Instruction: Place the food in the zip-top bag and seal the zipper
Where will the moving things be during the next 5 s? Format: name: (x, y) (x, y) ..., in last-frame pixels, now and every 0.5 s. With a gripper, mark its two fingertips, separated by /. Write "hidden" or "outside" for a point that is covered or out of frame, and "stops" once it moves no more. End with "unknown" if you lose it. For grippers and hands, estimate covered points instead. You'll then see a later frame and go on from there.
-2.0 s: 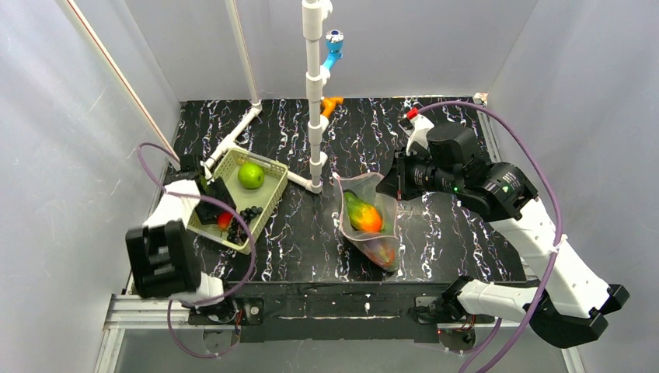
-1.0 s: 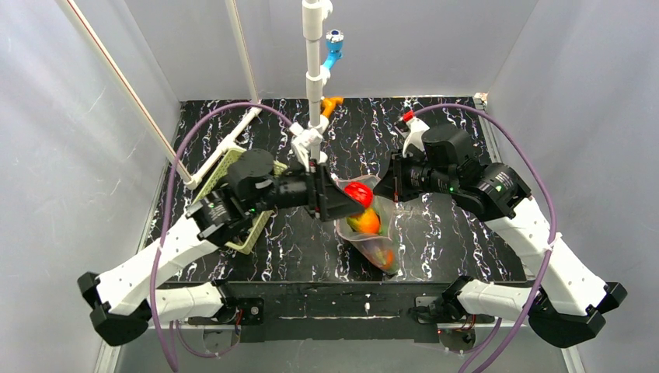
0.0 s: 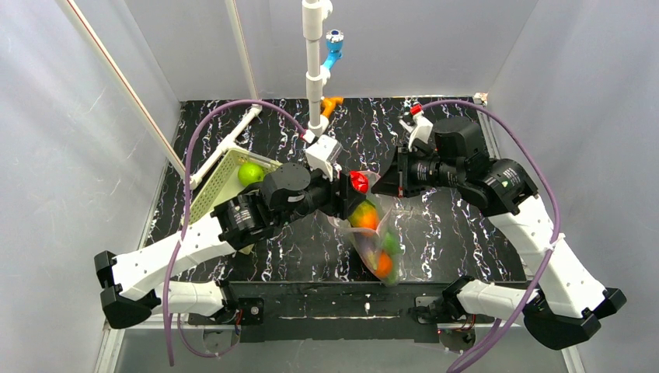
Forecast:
clear zip-top bag: (372, 227) (371, 222) (364, 222) (369, 223) (371, 223) (355, 235) (357, 230) (375, 223) (373, 223) (370, 222) (367, 223)
red apple: (356, 183) (360, 195) (359, 217) (356, 226) (362, 227) (359, 250) (372, 249) (387, 247) (386, 249) (384, 247) (378, 249)
green-orange mango: (362, 213) (363, 209) (357, 214) (370, 213) (371, 213) (352, 226) (360, 220) (378, 215) (376, 215) stops
purple eggplant: hidden hidden hidden hidden hidden (334, 247) (343, 232) (359, 225) (359, 225) (356, 224) (352, 223)
small orange pumpkin: (382, 265) (383, 254) (378, 254) (391, 256) (389, 255) (367, 271) (368, 267) (402, 254) (400, 255) (397, 256) (391, 257)
robot's left gripper: (347, 184)/(364, 193) (330, 184)/(362, 199) (303, 183)/(334, 191) (327, 205)/(348, 206) (350, 213)/(351, 213) (348, 210)/(349, 210) (332, 203)/(333, 202) (276, 186)/(299, 181) (228, 172)/(256, 169) (234, 172)/(261, 175) (239, 176)/(260, 178)
robot's right gripper: (372, 188)/(372, 188) (372, 184)/(372, 184) (371, 187)/(371, 187) (372, 190)/(372, 190) (373, 190)/(373, 190) (367, 205)/(367, 205) (367, 187)/(367, 187) (376, 190)/(376, 190) (378, 191)/(378, 191) (377, 190)/(377, 190) (372, 189)/(372, 189)

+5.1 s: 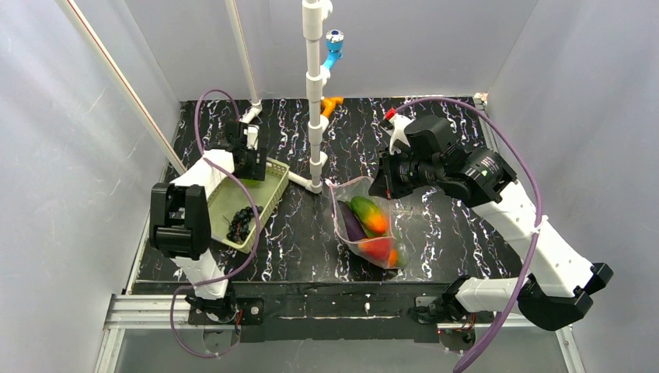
clear zip-top bag: (367, 224) (361, 225) (361, 225) (361, 226) (355, 226) (355, 232) (357, 231) (362, 233) (356, 229) (336, 216) (323, 221)
red apple: (377, 249) (367, 247) (367, 249) (368, 250) (370, 252) (373, 258) (377, 256) (382, 251) (376, 252) (357, 240) (347, 239)
round green fruit: (251, 175) (275, 162) (311, 191) (346, 224) (350, 237) (352, 246) (356, 248) (362, 245) (356, 240) (345, 222) (336, 221)
green-orange mango: (371, 215) (362, 214) (363, 215) (364, 215) (354, 217) (352, 225) (353, 226) (355, 225) (353, 221) (344, 205) (325, 212)
purple eggplant: (351, 223) (344, 221) (343, 222) (343, 224) (337, 227) (334, 236) (334, 239) (335, 243) (330, 237) (317, 221) (310, 230)
small orange pumpkin: (390, 258) (381, 258) (380, 258) (381, 258) hidden hidden hidden hidden (366, 260) (346, 248) (322, 252)
robot's left gripper: (238, 176)/(259, 178) (270, 163)/(284, 167) (344, 204)/(360, 211) (331, 195)/(357, 206) (289, 194)/(312, 224) (311, 198)/(323, 232) (333, 215)/(328, 236) (330, 223)/(330, 224) (322, 211)/(323, 212) (313, 189)/(314, 189) (311, 197)/(312, 198)
robot's right gripper: (370, 190)/(370, 190) (363, 190)/(363, 190) (362, 191)/(362, 191) (363, 191)/(363, 191) (358, 196)/(358, 196) (354, 206)/(354, 206) (357, 204)/(357, 204) (352, 200)/(359, 195) (364, 224)/(372, 200) (357, 221)/(371, 193) (326, 200)/(341, 170)

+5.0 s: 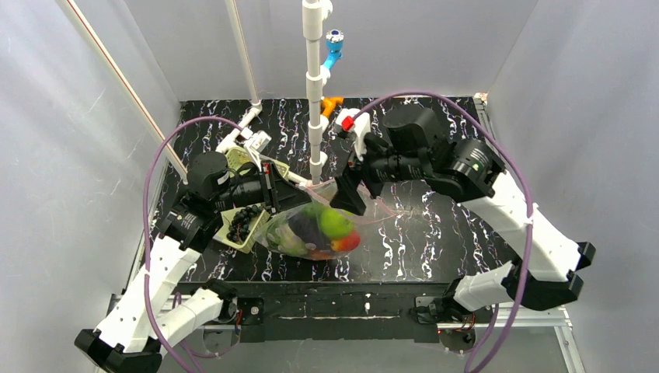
clear zip-top bag: (322, 221) (325, 227) (327, 231) (329, 235) (329, 232) (338, 238) (335, 240) (328, 235) stops
red apple: (346, 240) (356, 228) (356, 235) (356, 243) (359, 241) (362, 252) (361, 253) (355, 249) stops
round green fruit: (336, 222) (346, 213) (349, 219) (353, 224) (357, 222) (362, 232) (360, 233) (356, 229) stops
green-orange mango: (324, 212) (331, 209) (331, 215) (331, 222) (333, 219) (337, 224) (334, 225) (330, 222) stops
purple eggplant: (309, 230) (320, 233) (320, 238) (320, 244) (322, 240) (321, 239) (320, 242) (315, 238) stops
small orange pumpkin: (321, 252) (338, 251) (336, 257) (334, 263) (334, 260) (340, 264) (335, 267) (329, 261) stops
robot's left gripper: (311, 197)/(312, 197) (309, 199)/(310, 199) (310, 209)/(311, 210) (313, 211)/(313, 211) (309, 206)/(312, 213) (316, 201)/(319, 207) (320, 204)/(320, 205) (319, 206)/(319, 206) (318, 207)/(318, 208) (319, 204)/(319, 205) (310, 198)/(310, 199)
robot's right gripper: (330, 202)/(345, 172) (310, 214)/(313, 182) (312, 224)/(309, 190) (311, 218)/(309, 198) (319, 208)/(319, 208) (319, 207)/(319, 207) (319, 210)/(319, 210) (313, 209)/(314, 194) (304, 194)/(307, 185) (305, 191)/(306, 190) (312, 190)/(312, 190)

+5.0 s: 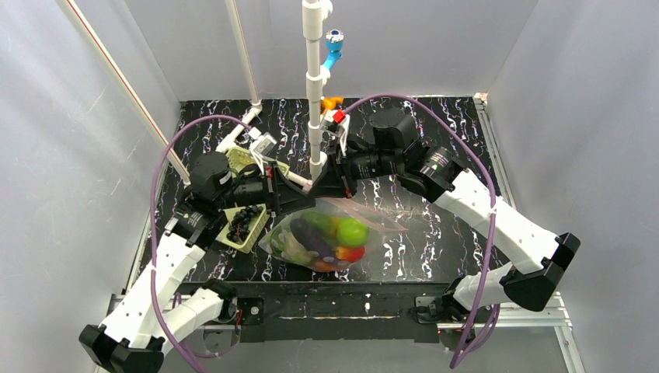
clear zip-top bag: (324, 235) (331, 227) (322, 234) (318, 233) (315, 229) (314, 228) (320, 221) (351, 204) (375, 215) (384, 224) (384, 224)
red apple: (350, 250) (360, 239) (350, 244) (346, 242) (345, 235) (345, 236) (349, 237) (357, 231) (374, 230) (390, 236) (390, 236)
round green fruit: (352, 232) (356, 222) (344, 225) (339, 222) (339, 215) (342, 216) (349, 216) (371, 210) (396, 223) (413, 237) (413, 237)
green-orange mango: (325, 224) (329, 218) (318, 221) (314, 219) (312, 216) (314, 216) (321, 213) (352, 199) (376, 215) (395, 218) (395, 218)
purple eggplant: (312, 239) (317, 233) (306, 237) (303, 235) (304, 233) (306, 233) (311, 229) (335, 205) (367, 210) (385, 203) (385, 203)
small orange pumpkin: (324, 264) (340, 253) (333, 262) (331, 260) (329, 255) (327, 254) (329, 253) (334, 241) (344, 232) (359, 233) (359, 233)
robot's left gripper: (314, 201)/(314, 201) (303, 198)/(303, 199) (284, 198)/(284, 199) (279, 194)/(280, 194) (286, 194)/(286, 195) (293, 199)/(293, 200) (296, 199)/(296, 200) (287, 185)/(296, 192) (264, 200)/(278, 207) (219, 193)/(241, 197) (177, 188)/(206, 190)
robot's right gripper: (310, 190)/(310, 190) (335, 201)/(335, 201) (365, 213)/(365, 213) (378, 216)/(378, 216) (354, 213)/(365, 186) (328, 207)/(335, 185) (333, 200)/(333, 200) (373, 176)/(373, 176) (414, 193)/(414, 193) (426, 187)/(459, 192) (472, 173)/(509, 178)

